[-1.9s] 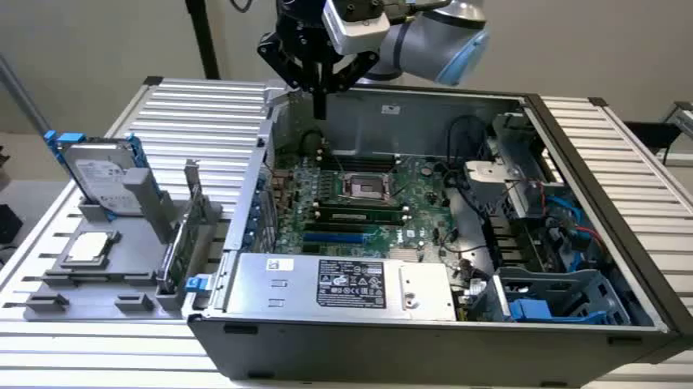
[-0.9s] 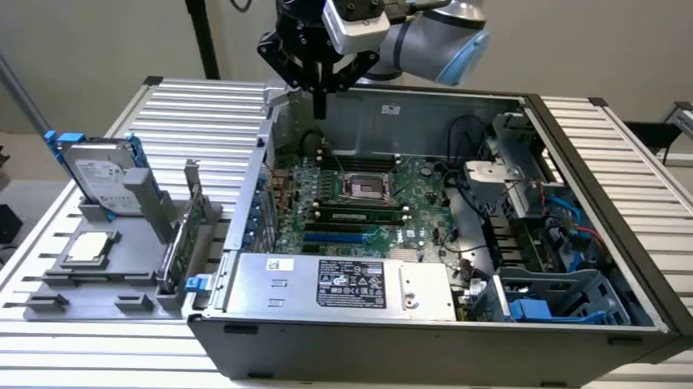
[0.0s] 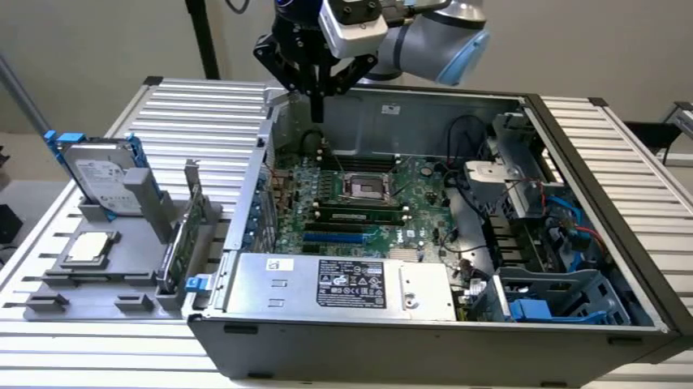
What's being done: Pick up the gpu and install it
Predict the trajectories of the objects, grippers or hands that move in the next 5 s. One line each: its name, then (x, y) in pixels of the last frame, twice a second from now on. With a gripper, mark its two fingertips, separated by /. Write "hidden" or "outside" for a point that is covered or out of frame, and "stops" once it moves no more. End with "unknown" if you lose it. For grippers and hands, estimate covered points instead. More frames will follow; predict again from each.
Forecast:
gripper: (318, 118)/(317, 118) (305, 124)/(305, 124) (285, 127)/(285, 127) (265, 128)/(265, 128) (245, 130)/(245, 130) (225, 132)/(225, 132) (206, 135)/(205, 135) (186, 138)/(186, 138) (167, 141)/(166, 141) (151, 144)/(150, 144) (150, 144)/(149, 144)

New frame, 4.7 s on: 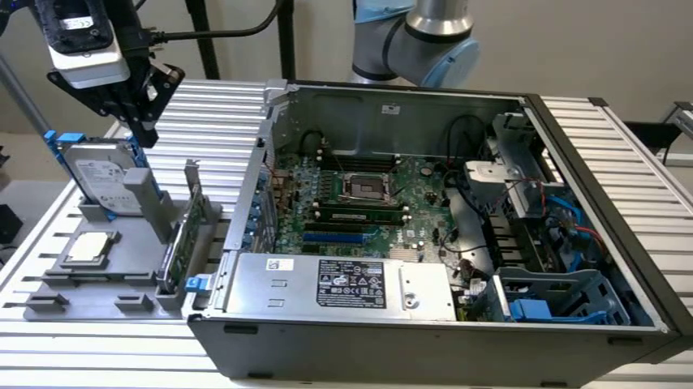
gripper: (150, 144)/(149, 144) (150, 144)/(149, 144) (150, 144)/(149, 144) (152, 144)/(147, 144) (161, 145)/(138, 143) (163, 148)/(135, 146) (165, 159)/(137, 157) (169, 170)/(141, 168) (174, 179)/(146, 177) (178, 186)/(151, 184) (180, 191)/(153, 190)

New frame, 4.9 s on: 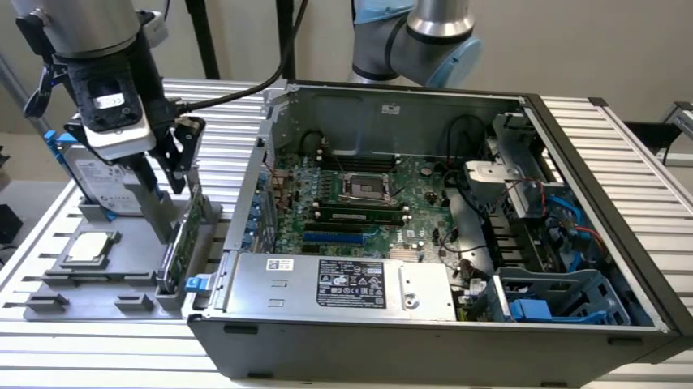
gripper: (180, 190)/(153, 189) (182, 195)/(155, 194) (184, 200)/(158, 199) (186, 205)/(160, 204) (188, 210)/(162, 209) (188, 215)/(163, 213) (188, 220)/(163, 218) (189, 224)/(164, 223) (191, 229)/(165, 228) (195, 233)/(165, 231) (195, 236)/(165, 234)

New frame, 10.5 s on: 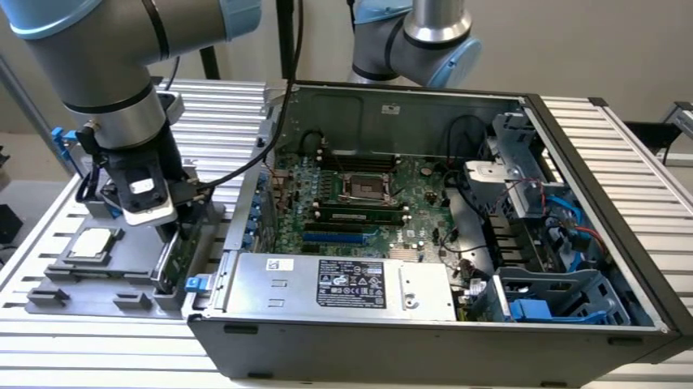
green graphics card: (180, 237) (181, 237) (181, 234) (180, 230) (174, 220) (169, 210) (163, 200) (158, 190) (155, 178) (163, 165) (174, 152)
gripper: (186, 237)/(174, 236) (186, 236)/(173, 236) (186, 236)/(173, 236) (183, 230)/(171, 230) (179, 220)/(166, 220) (173, 209)/(160, 208) (168, 196)/(154, 196) (163, 183)/(148, 183) (161, 169)/(145, 169) (168, 154)/(152, 154) (182, 138)/(166, 137)

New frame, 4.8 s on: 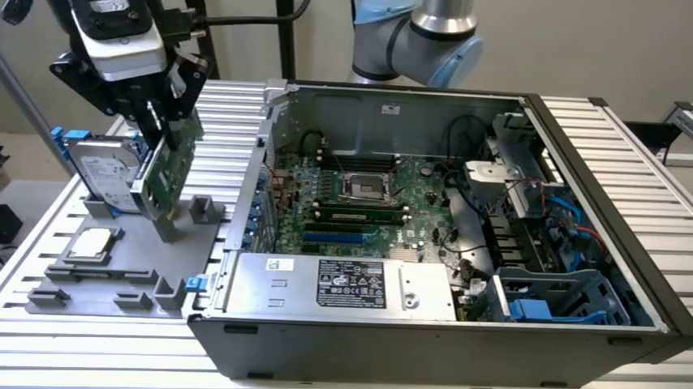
green graphics card: (168, 157) (182, 146) (199, 138) (219, 134) (240, 133) (262, 135) (285, 138) (310, 142) (334, 144) (357, 148) (377, 152)
gripper: (176, 144)/(160, 144) (192, 129)/(175, 128) (210, 117)/(193, 116) (232, 115)/(215, 115) (255, 116)/(238, 115) (278, 117)/(261, 116) (300, 121)/(284, 121) (323, 126)/(307, 125) (345, 129)/(329, 128) (366, 131)/(350, 130) (386, 132)/(371, 132)

